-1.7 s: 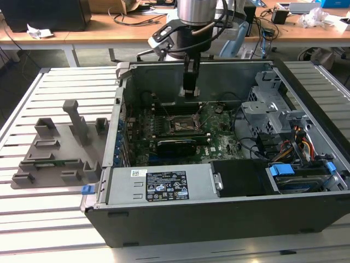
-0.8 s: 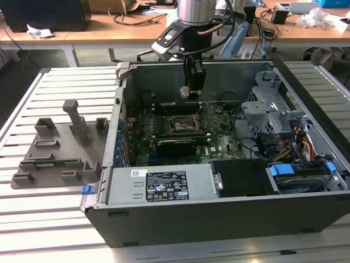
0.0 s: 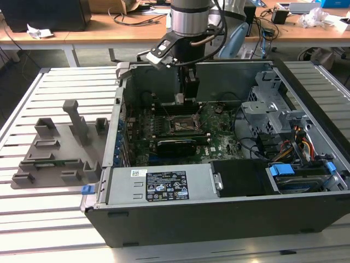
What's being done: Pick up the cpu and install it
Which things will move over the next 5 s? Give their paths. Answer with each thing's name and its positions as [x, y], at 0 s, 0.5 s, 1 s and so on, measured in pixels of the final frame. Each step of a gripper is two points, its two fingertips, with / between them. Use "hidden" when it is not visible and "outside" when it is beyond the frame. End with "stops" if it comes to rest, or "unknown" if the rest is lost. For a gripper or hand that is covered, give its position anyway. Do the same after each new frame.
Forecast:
silver square CPU: [185, 99] [185, 102] [185, 106] [185, 109] [184, 113] [184, 116] [184, 119] [184, 121] stops
gripper: [188, 108]/[184, 98] [187, 113]/[184, 102] [187, 117]/[184, 106] [187, 121]/[184, 111] [187, 124]/[184, 113] [186, 126]/[184, 116] [186, 129]/[184, 119] stops

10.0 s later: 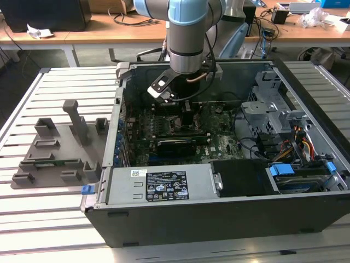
gripper: [185, 131]/[183, 121] [185, 132]/[182, 119] [185, 126]/[183, 116] [184, 117]/[184, 115] [185, 107]/[184, 107] [185, 104]/[185, 104] [185, 100]/[185, 100] [185, 95]/[185, 95] [185, 95]/[185, 95] [185, 95]/[185, 95] [191, 95]/[191, 94]

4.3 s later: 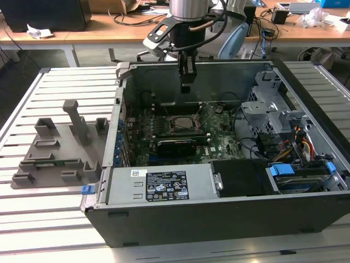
gripper: [185, 95]/[185, 95] [189, 95]/[189, 95] [193, 95]/[193, 94] [196, 94]/[196, 94] [203, 94]/[202, 94] [207, 94]/[207, 94] [211, 94]/[211, 94] [215, 93]/[215, 93] [220, 93]/[220, 93] [227, 93]/[227, 93] [234, 92]/[234, 92]

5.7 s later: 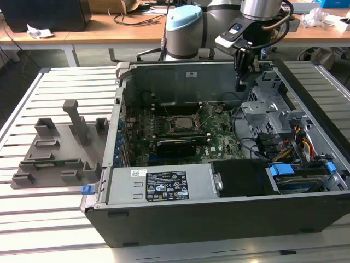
gripper: [240, 92]/[240, 92] [245, 92]/[245, 92] [250, 92]/[249, 92] [252, 92]/[252, 91] [255, 91]/[255, 91] [259, 91]/[259, 91] [264, 91]/[264, 91] [268, 91]/[268, 91] [268, 91]/[268, 91] [262, 91]/[262, 91] [249, 92]/[249, 92]

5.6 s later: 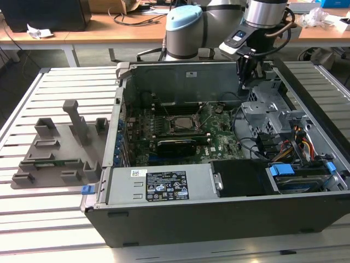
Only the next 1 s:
gripper: [242, 97]/[241, 97] [234, 101]/[234, 101] [224, 106]/[224, 105]

